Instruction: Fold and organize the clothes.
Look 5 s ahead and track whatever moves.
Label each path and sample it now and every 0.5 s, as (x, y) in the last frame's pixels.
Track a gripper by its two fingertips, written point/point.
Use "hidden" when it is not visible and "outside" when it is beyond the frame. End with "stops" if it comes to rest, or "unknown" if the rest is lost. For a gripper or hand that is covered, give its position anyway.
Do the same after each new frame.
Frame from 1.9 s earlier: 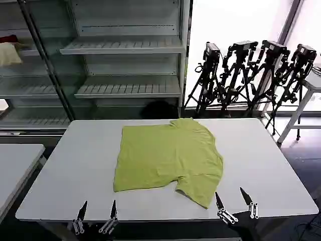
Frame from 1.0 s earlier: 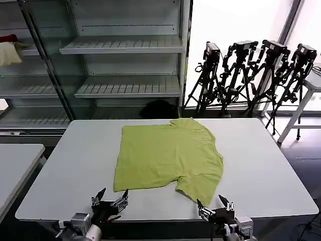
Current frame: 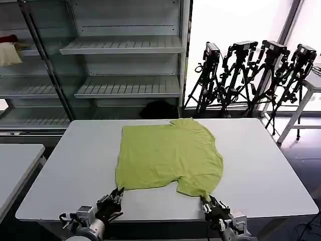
green T-shirt: (171, 157) (170, 155) (170, 152) (170, 147) (170, 145) stops
robot's left gripper: (120, 188)/(120, 188) (120, 182)/(120, 182) (119, 172)/(119, 172) (125, 153)/(125, 153) (125, 145)/(125, 145) (127, 143)/(128, 143) (125, 146)/(126, 146) (114, 148)/(130, 147) (114, 154)/(131, 153) (113, 159)/(129, 158) (116, 161)/(124, 160)
robot's right gripper: (207, 195)/(207, 195) (213, 185)/(213, 185) (219, 165)/(219, 165) (213, 151)/(213, 151) (207, 140)/(207, 140) (208, 139)/(208, 139) (212, 143)/(212, 143) (210, 146)/(223, 141) (212, 155)/(227, 151) (213, 161)/(228, 158) (215, 161)/(224, 159)

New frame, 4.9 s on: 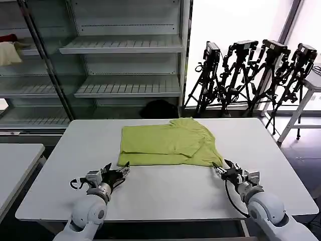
green T-shirt: (170, 144) (170, 144) (170, 144) (169, 145) (164, 152) (163, 166) (162, 179) (161, 183) stops
robot's left gripper: (115, 161)/(124, 160) (120, 161)/(121, 161) (121, 161)/(121, 161) (120, 160)/(120, 160) (114, 166)/(114, 166) (104, 182)/(104, 182) (98, 201)/(98, 201) (85, 213)/(107, 210) (84, 213)/(107, 210) (92, 175)/(114, 175) (96, 156)/(115, 157)
robot's right gripper: (214, 161)/(225, 158) (216, 163)/(223, 161) (220, 160)/(220, 160) (221, 160)/(221, 160) (219, 168)/(219, 168) (223, 188)/(223, 188) (227, 202)/(227, 202) (219, 209)/(236, 201) (219, 204)/(238, 195) (217, 157)/(234, 151) (189, 138)/(203, 133)

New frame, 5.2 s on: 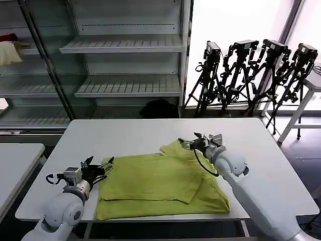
green T-shirt: (160, 184) (160, 184) (160, 184) (160, 184) (161, 183) (162, 185) (162, 189) (162, 193) (163, 195) stops
robot's left gripper: (95, 155)/(112, 156) (96, 156)/(112, 156) (105, 157)/(108, 157) (108, 160)/(108, 160) (108, 156)/(108, 156) (106, 156)/(106, 156) (109, 164)/(109, 164) (107, 176)/(107, 176) (107, 183)/(107, 183) (107, 184)/(108, 184) (92, 180)/(111, 184)
robot's right gripper: (180, 137)/(193, 132) (171, 141)/(184, 135) (171, 143)/(181, 138) (176, 143)/(176, 143) (177, 139)/(177, 139) (182, 143)/(182, 143) (188, 158)/(188, 158) (193, 169)/(193, 169) (198, 178)/(198, 178) (198, 181)/(198, 181) (194, 185)/(209, 177)

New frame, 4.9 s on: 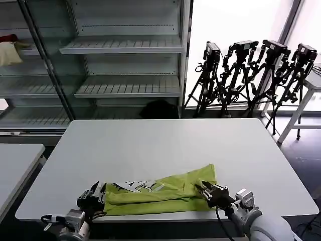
green T-shirt: (165, 195) (165, 195) (165, 195) (165, 195) (165, 195) (163, 194) (124, 188) (111, 184) (122, 185) (127, 186) (129, 186)
robot's left gripper: (94, 180)/(113, 184) (88, 180)/(109, 184) (92, 187)/(113, 188) (99, 191)/(118, 188) (110, 193)/(110, 193) (115, 192)/(115, 192) (84, 178)/(84, 178) (61, 161)/(61, 161) (122, 169)/(122, 169) (139, 171)/(144, 173) (141, 168)/(158, 174)
robot's right gripper: (192, 187)/(207, 177) (206, 174)/(225, 169) (223, 168)/(244, 165) (226, 174)/(244, 170) (226, 174)/(244, 170) (225, 171)/(243, 166) (222, 168)/(241, 163) (220, 168)/(239, 163) (219, 168)/(238, 164) (219, 168)/(237, 163) (216, 168)/(234, 163)

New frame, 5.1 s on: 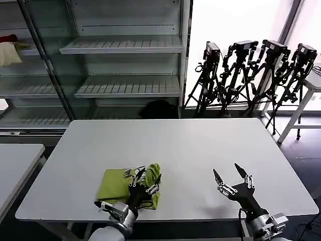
green T-shirt: (130, 186) (130, 186) (130, 186) (130, 186) (130, 186) (132, 186) (127, 184) (98, 175) (53, 150) (103, 163) (131, 168)
robot's left gripper: (142, 168)/(159, 174) (152, 173)/(171, 180) (111, 171)/(130, 174) (87, 179)/(106, 176) (93, 179)/(110, 175) (111, 180)/(111, 180) (115, 183)/(115, 183) (92, 168)/(92, 168) (46, 132)/(46, 132) (117, 161)/(117, 161) (139, 155)/(154, 165)
robot's right gripper: (216, 168)/(234, 163) (214, 167)/(233, 161) (216, 165)/(234, 160) (213, 164)/(231, 159) (212, 165)/(230, 159) (212, 165)/(230, 160) (212, 164)/(230, 159) stops

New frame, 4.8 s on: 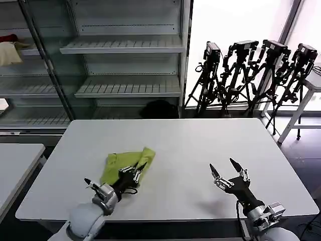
green T-shirt: (127, 167) (138, 168) (146, 169) (146, 169) (146, 169) (146, 169) (149, 168) (156, 166) (167, 165) stops
robot's left gripper: (139, 162)/(139, 163) (147, 146)/(163, 155) (146, 142)/(164, 152) (111, 153)/(130, 158) (99, 160)/(119, 164) (97, 164)/(116, 167) (97, 166)/(117, 169) (96, 167)/(115, 170) (97, 166)/(117, 169) (96, 164)/(117, 167) (88, 169)/(111, 171)
robot's right gripper: (213, 163)/(230, 158) (210, 162)/(228, 157) (206, 161)/(223, 156) (176, 160)/(191, 156) (164, 161)/(179, 160) (170, 160)/(172, 160) (172, 158)/(172, 158) (180, 154)/(180, 154) (188, 151)/(202, 150) (213, 142)/(230, 139) (241, 168)/(264, 167)

